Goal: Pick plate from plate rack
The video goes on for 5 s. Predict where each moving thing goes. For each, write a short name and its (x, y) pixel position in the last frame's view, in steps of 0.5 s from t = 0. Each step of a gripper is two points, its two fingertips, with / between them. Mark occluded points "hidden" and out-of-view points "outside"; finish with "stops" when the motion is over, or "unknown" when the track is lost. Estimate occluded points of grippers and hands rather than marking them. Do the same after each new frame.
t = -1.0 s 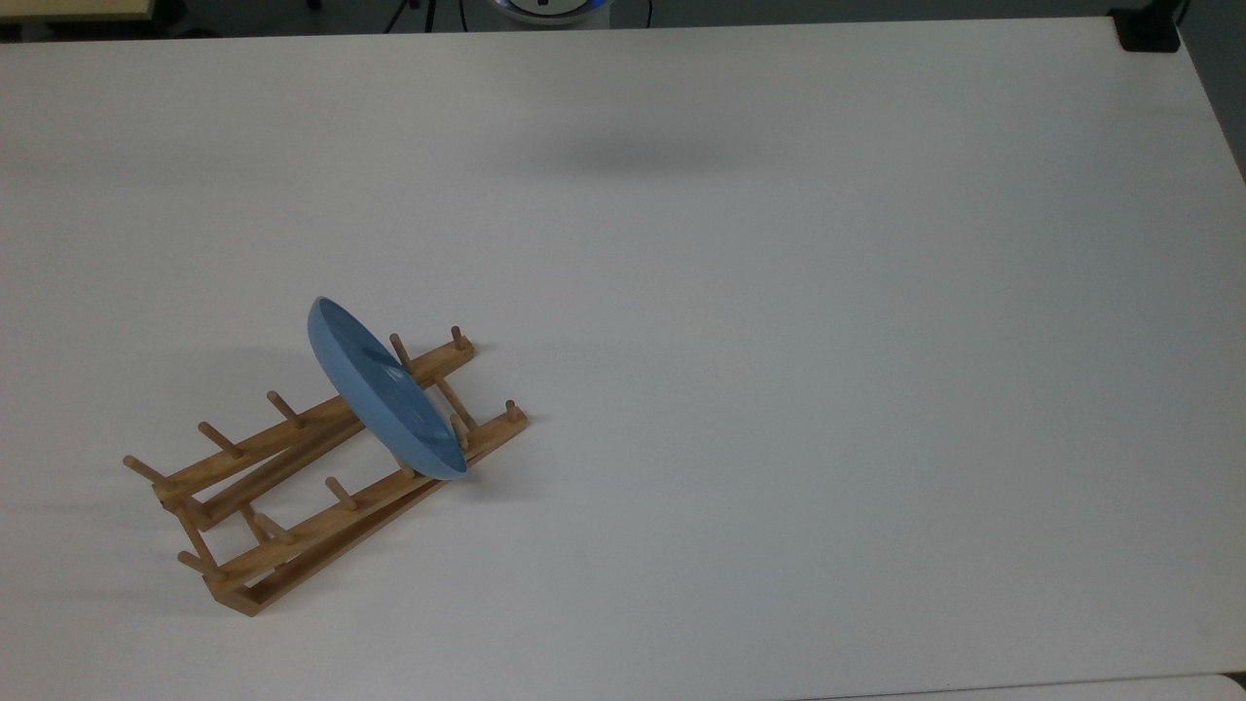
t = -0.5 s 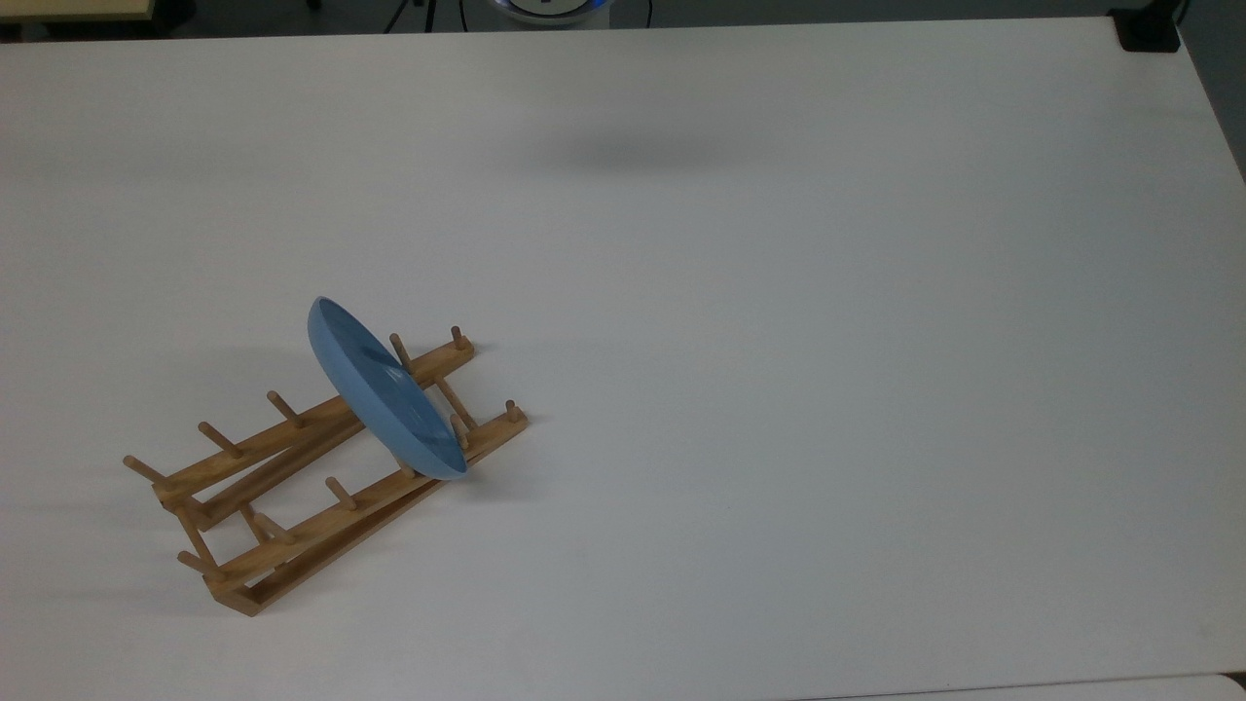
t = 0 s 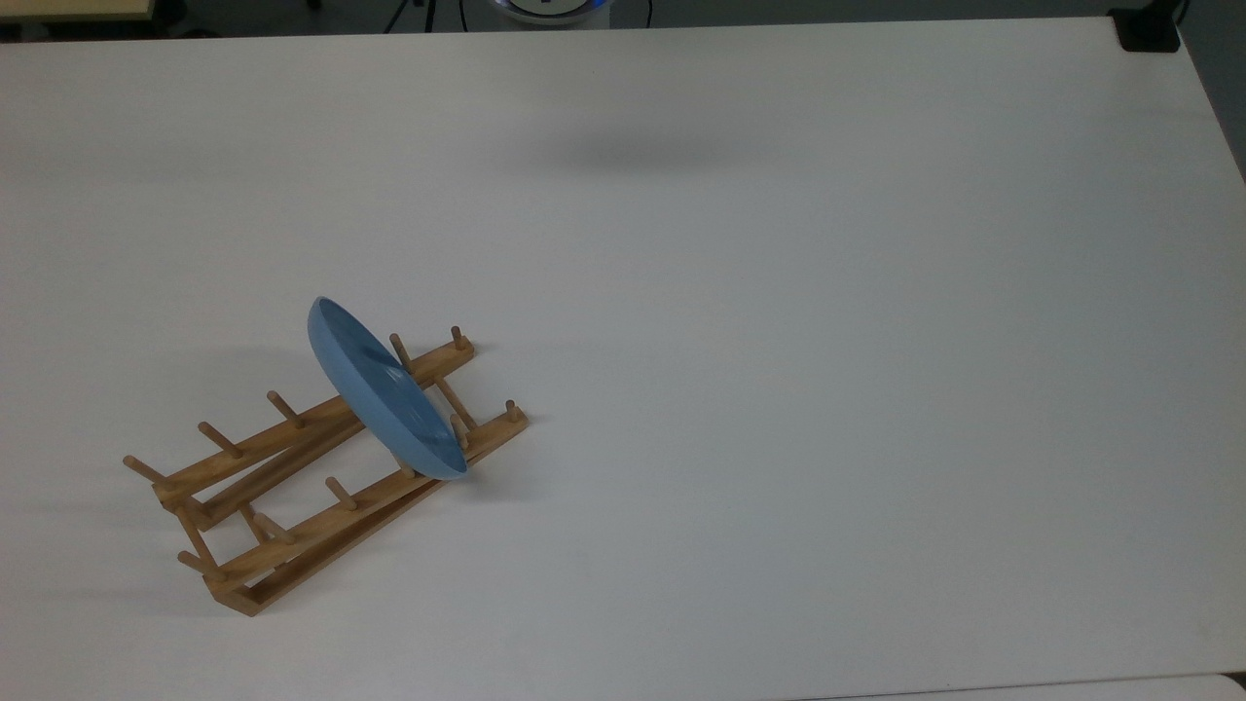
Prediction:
blue plate: (387, 389) (387, 389) (387, 389) (387, 389) (387, 389) (387, 389) (387, 391) (377, 413) (369, 374) (474, 255) (558, 204)
gripper: outside (426, 5)/outside (359, 21)/(477, 7) (271, 183)/(392, 189) (266, 290)/(376, 308) (261, 312)/(354, 334) (284, 334)/(332, 345) (302, 340)/(310, 342) (272, 299)/(280, 301) (388, 180)/(395, 182) (472, 157)/(479, 157)

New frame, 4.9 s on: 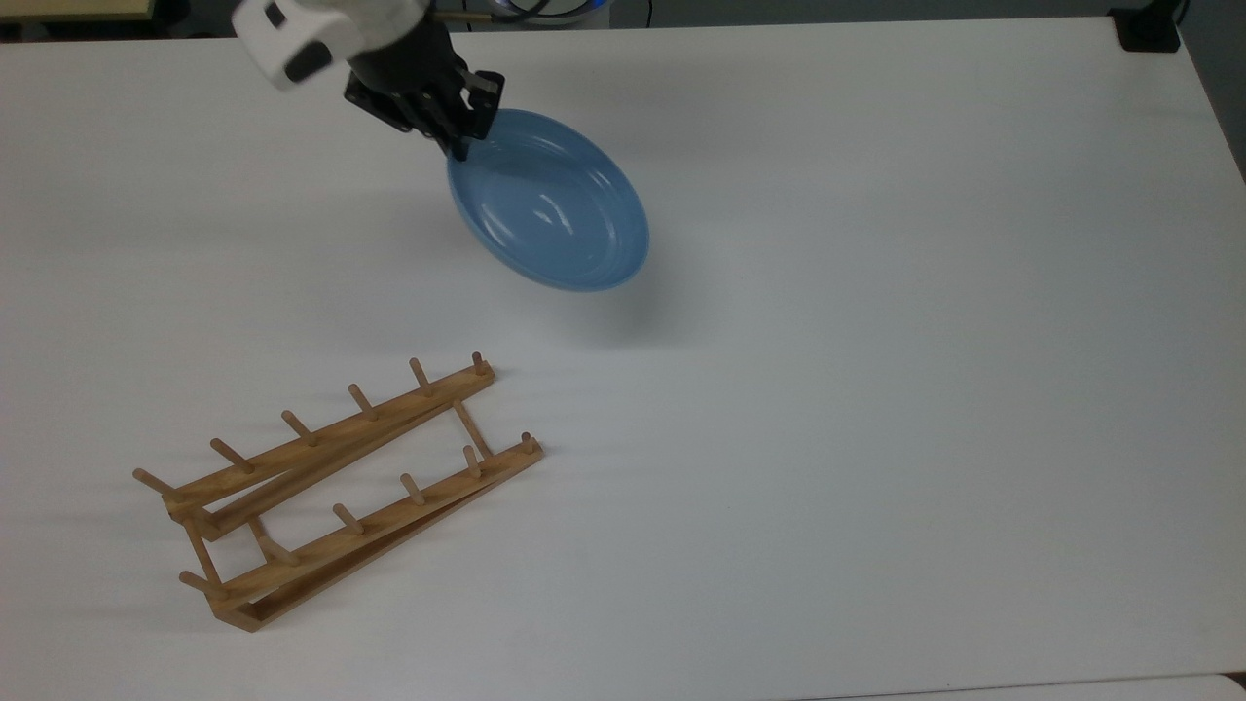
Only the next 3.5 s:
blue plate: (547, 201) (585, 212) (594, 232) stops
gripper: (458, 153)/(465, 153) (504, 177)/(511, 177) (519, 200)/(525, 200) (504, 205)/(544, 207) (460, 176)/(546, 181) (429, 28)/(533, 33) outside outside

